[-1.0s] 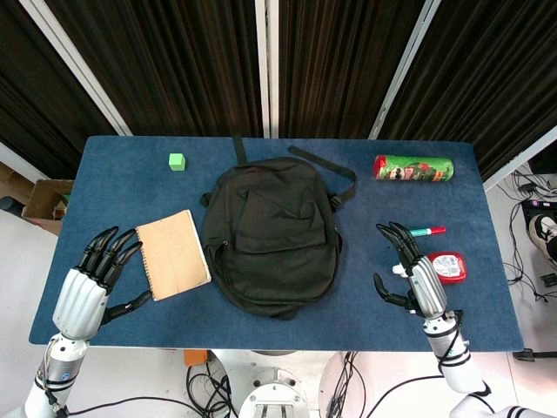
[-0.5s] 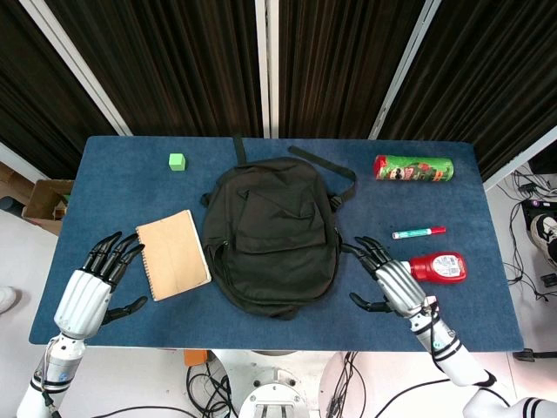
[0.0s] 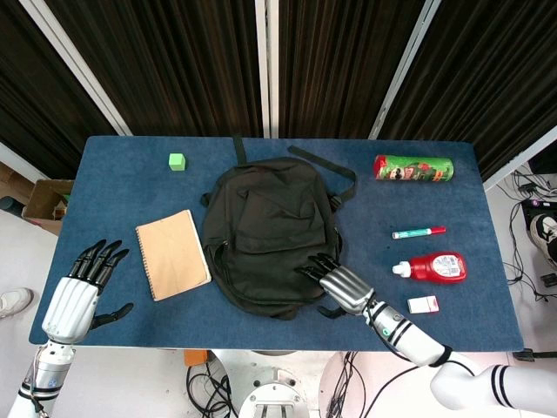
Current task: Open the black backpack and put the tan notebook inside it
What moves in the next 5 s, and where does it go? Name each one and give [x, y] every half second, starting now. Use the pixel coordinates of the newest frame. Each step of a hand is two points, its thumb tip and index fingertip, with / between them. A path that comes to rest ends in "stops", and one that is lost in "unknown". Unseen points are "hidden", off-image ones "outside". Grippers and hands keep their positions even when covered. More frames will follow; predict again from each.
tan spiral notebook: [173, 255] [173, 255] [173, 255] [173, 255] [173, 255] [173, 255] [176, 252] [187, 239] [186, 236] [185, 233] [171, 237]
left robot hand: [132, 305]/[129, 250] [131, 304]/[125, 249] [131, 303]/[128, 247] [129, 303]/[130, 249] [134, 296]/[140, 246] [145, 291]/[158, 244] [158, 287]/[168, 241] [164, 268]/[172, 235] [171, 268]/[189, 239] [168, 259]/[173, 246] [156, 264]/[154, 254]
right robot hand: [318, 308]/[296, 269] [309, 296]/[292, 264] [304, 291]/[292, 269] [301, 273]/[298, 251] [322, 248]/[322, 228] [317, 243]/[317, 222] [316, 243]/[316, 222] [316, 241]/[317, 220] [318, 239]/[319, 219] [317, 240]/[317, 219] [313, 238]/[313, 217]

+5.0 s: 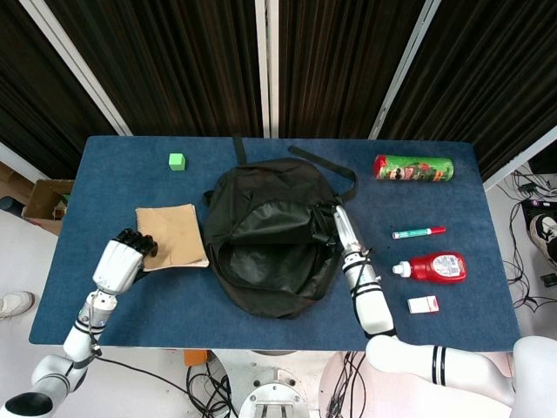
tan spiral notebook: [171, 237] [155, 256] [198, 276] [240, 290] [267, 274] [274, 246] [272, 234] [269, 234] [265, 236] hidden hidden
left robot hand: [156, 264]/[154, 254] [136, 284]/[137, 276] [174, 303]/[177, 303] [215, 313]/[218, 318] [248, 290]/[252, 295] [265, 258]/[269, 258] [264, 249]/[267, 239] [227, 258]/[230, 236] [147, 268]/[145, 234] [87, 276]/[77, 234] [67, 292]/[57, 249]
right robot hand: [313, 238]/[313, 217] [306, 229]/[307, 209] [300, 223]/[300, 203] [294, 220]/[293, 200] [286, 224]/[284, 203] [281, 230]/[278, 209] [283, 231]/[281, 210] [285, 241]/[281, 217] [303, 272]/[290, 226] [375, 280]/[367, 220] [440, 263]/[448, 214]

